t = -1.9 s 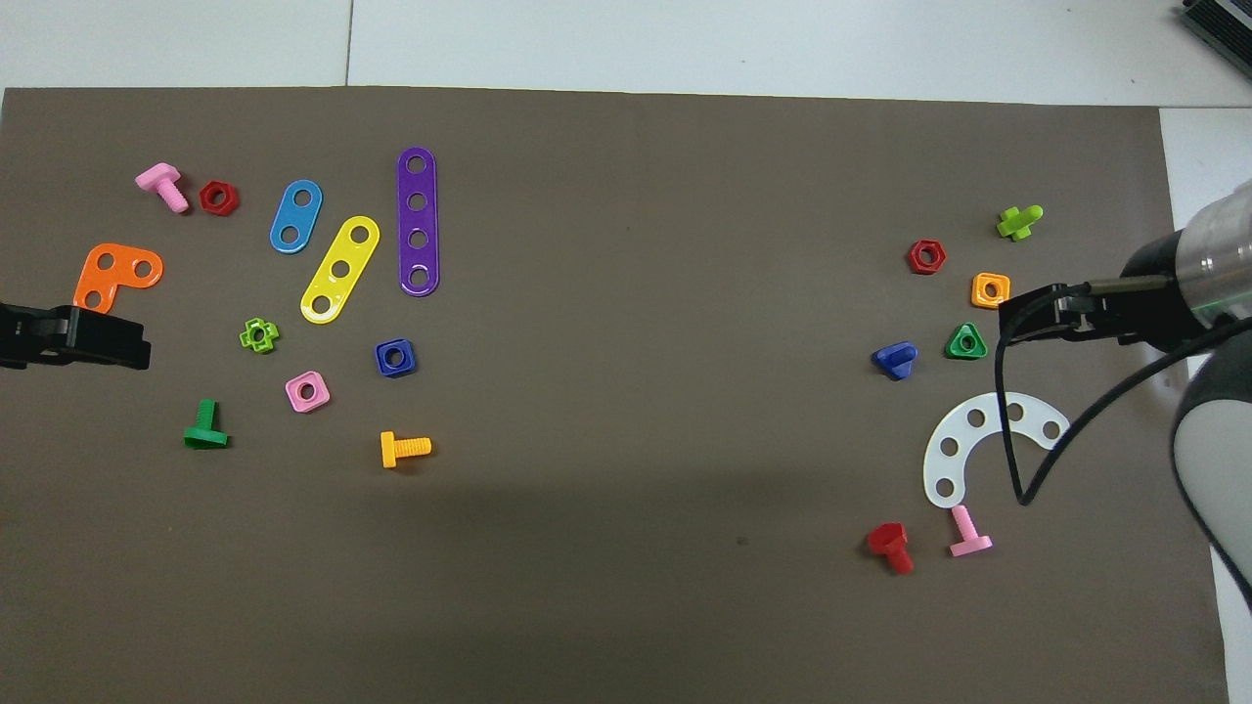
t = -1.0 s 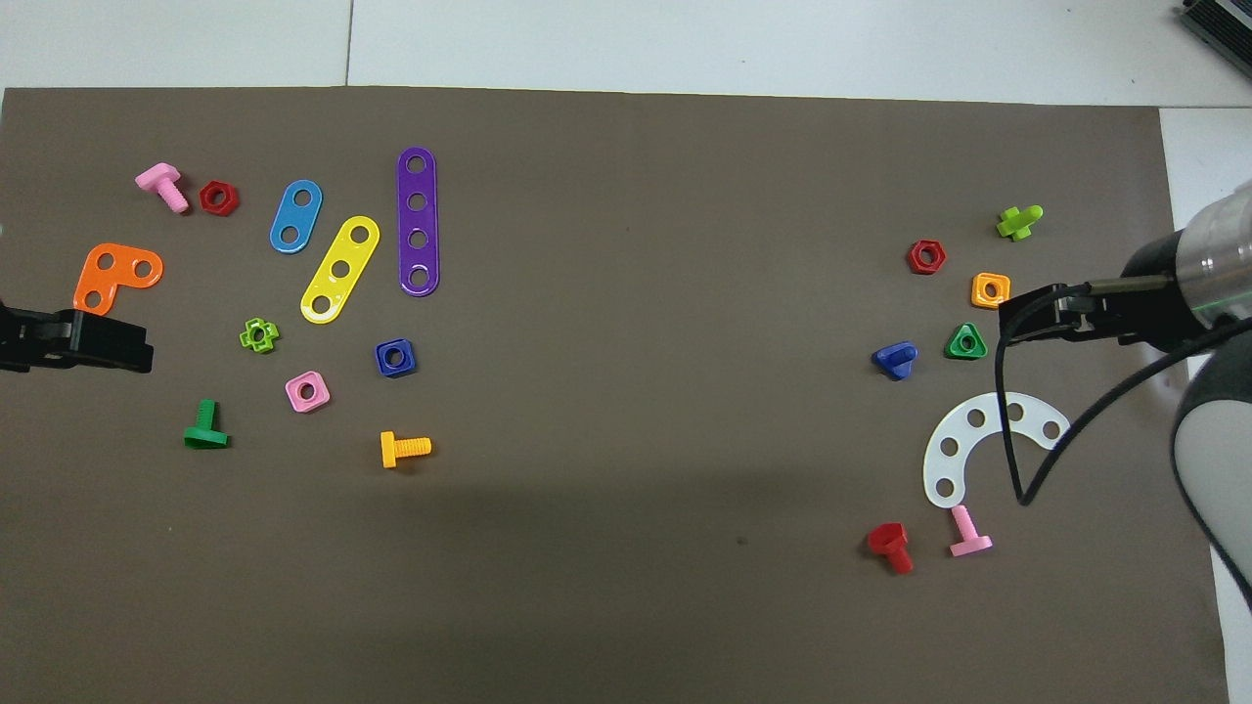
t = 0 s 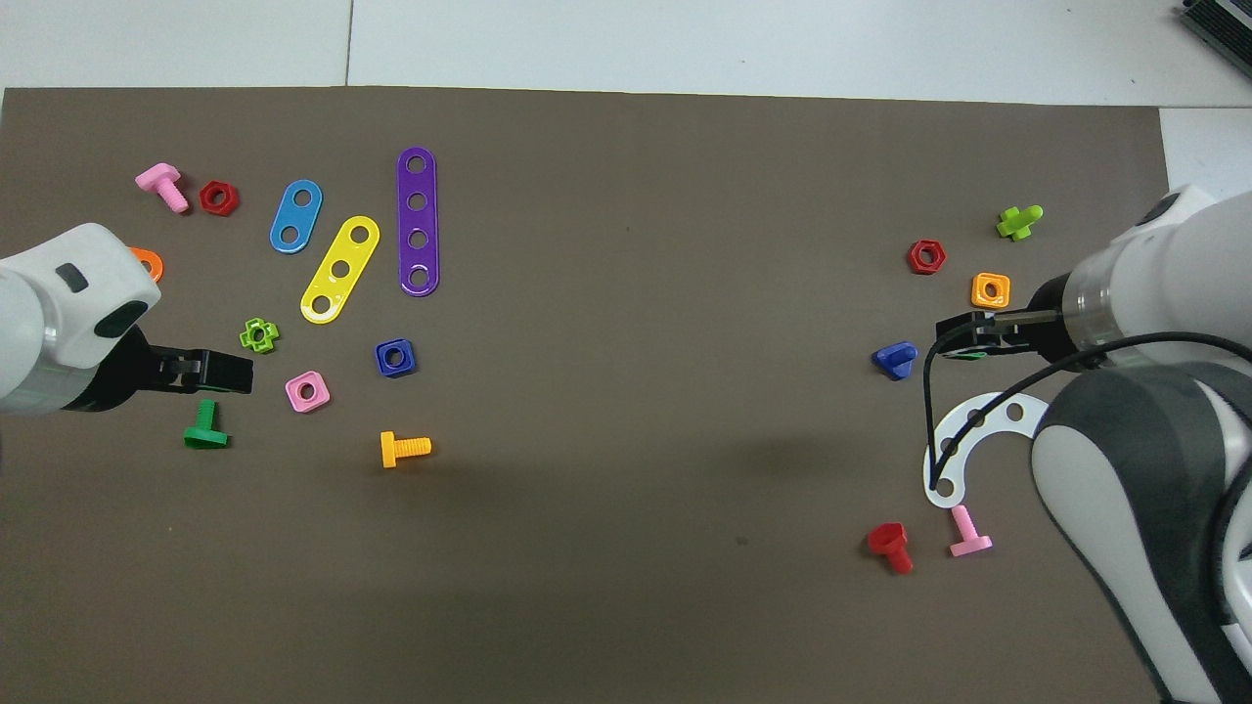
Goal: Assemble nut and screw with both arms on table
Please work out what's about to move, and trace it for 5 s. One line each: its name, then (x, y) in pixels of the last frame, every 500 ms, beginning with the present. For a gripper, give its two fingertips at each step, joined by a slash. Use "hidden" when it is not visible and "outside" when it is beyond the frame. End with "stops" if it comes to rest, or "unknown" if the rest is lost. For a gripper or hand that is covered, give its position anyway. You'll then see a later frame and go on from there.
blue square nut: (395, 358) (395, 358) (395, 358) (395, 358) (395, 358) (395, 358) (395, 358) (400, 353) (407, 348) (414, 346) (459, 350)
blue screw: (894, 360) (894, 360) (894, 360) (894, 360) (894, 360) (894, 360) (894, 360) (892, 362) (886, 357) (873, 355) (749, 372)
robot's left gripper: (254, 375)/(162, 375) (343, 354)/(262, 368) (365, 330)/(294, 356) (389, 326)/(324, 350) (415, 336)/(359, 355) (420, 349)/(371, 363) (414, 359)/(376, 370) (409, 358)/(376, 367) (412, 353)/(379, 361) (437, 354)/(404, 360) (474, 354)/(441, 360)
robot's right gripper: (1024, 344)/(940, 346) (992, 347)/(916, 351) (953, 342)/(886, 348) (935, 351)/(875, 359) (936, 360)/(880, 367) (932, 351)/(883, 357) (930, 347)/(885, 353) (921, 348)/(890, 352) (912, 348)/(898, 350) (853, 340)/(839, 341) (748, 369)/(734, 367)

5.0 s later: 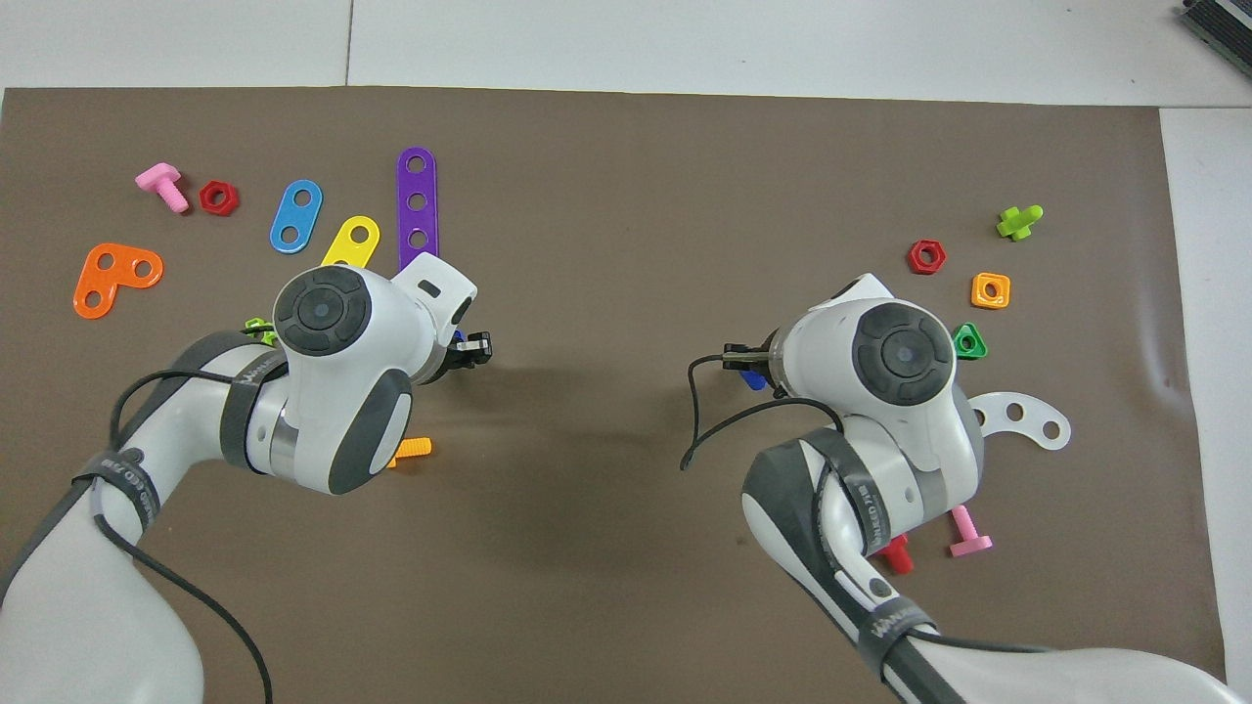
blue square nut: (458, 350) (491, 352) hidden hidden hidden hidden hidden hidden hidden hidden hidden
blue screw: (751, 372) (683, 389) hidden (636, 401) (636, 401) hidden hidden hidden hidden hidden hidden
robot's left gripper: (473, 354)/(440, 360) (503, 352)/(470, 359) (535, 349)/(501, 357) (572, 355)/(538, 363) (625, 382)/(590, 388) (648, 384)/(614, 390) stops
robot's right gripper: (750, 368)/(736, 367) (673, 386)/(659, 384) (663, 390)/(631, 386) (717, 358)/(649, 343) (847, 318)/(770, 309) (978, 323)/(890, 321) (1041, 336)/(946, 338) (1073, 337)/(972, 338) (1075, 339)/(972, 341) (1080, 360)/(976, 363) (1082, 361)/(976, 364)

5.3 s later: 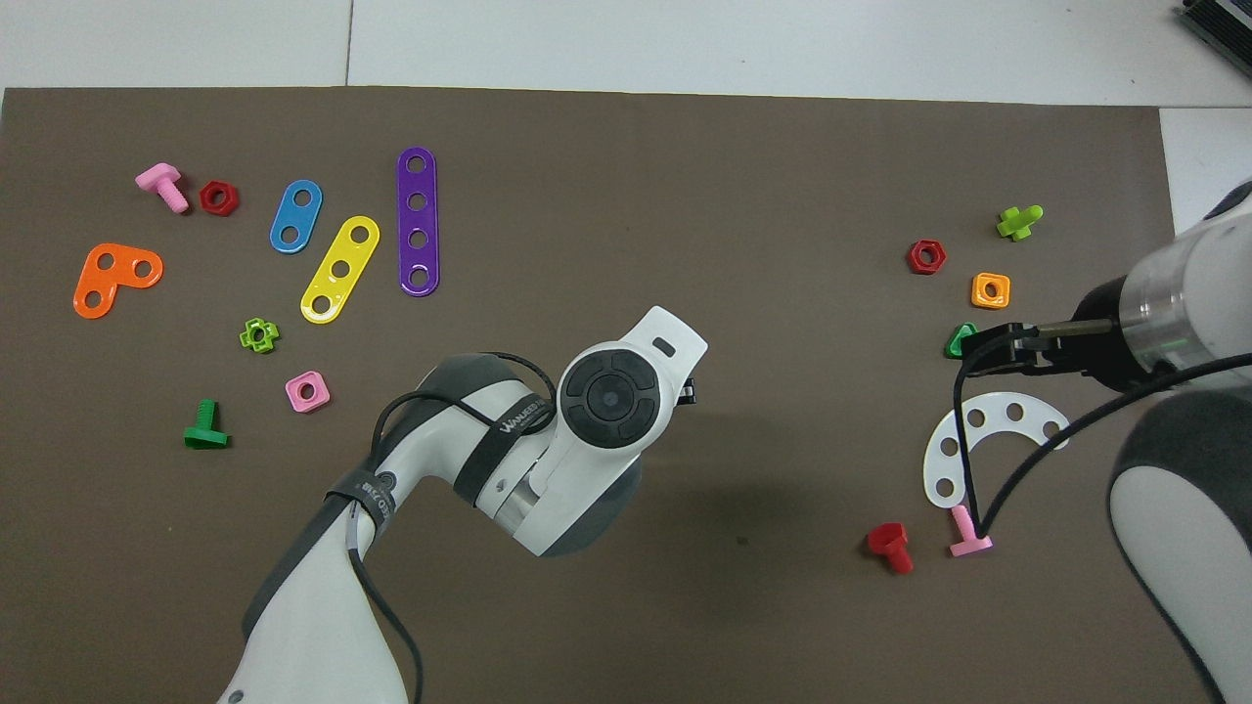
robot's left gripper: (650, 392)/(616, 396) (653, 408)/(618, 412) (665, 397)/(631, 402) (651, 408)/(619, 413) (649, 411)/(617, 417) (664, 412)/(598, 422) (651, 394)/(580, 403) (568, 376)/(492, 374) (448, 389)/(369, 382) (351, 409)/(272, 405) (264, 424)/(182, 425)
robot's right gripper: (1082, 361)/(976, 364) (1090, 362)/(983, 365) (1110, 358)/(998, 360) stops

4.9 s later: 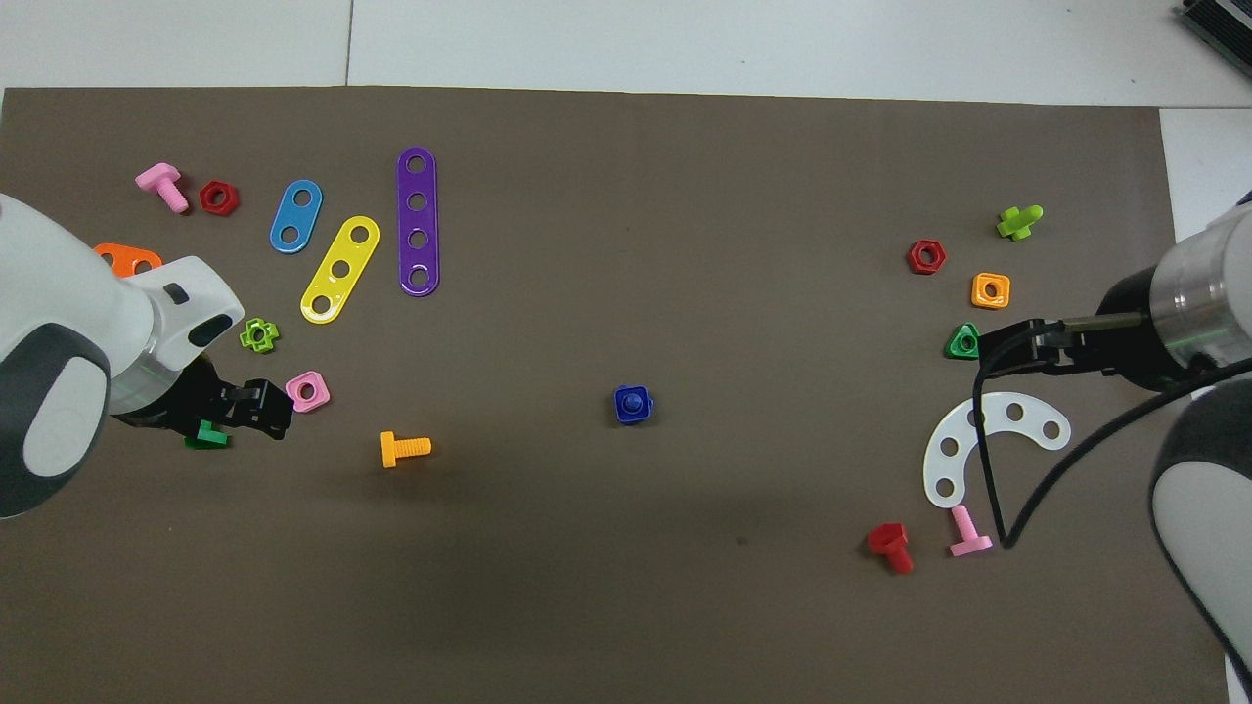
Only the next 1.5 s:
robot's left gripper: (278, 424)/(197, 423) (221, 406)/(131, 408) (190, 371)/(84, 373) (166, 353)/(55, 356)

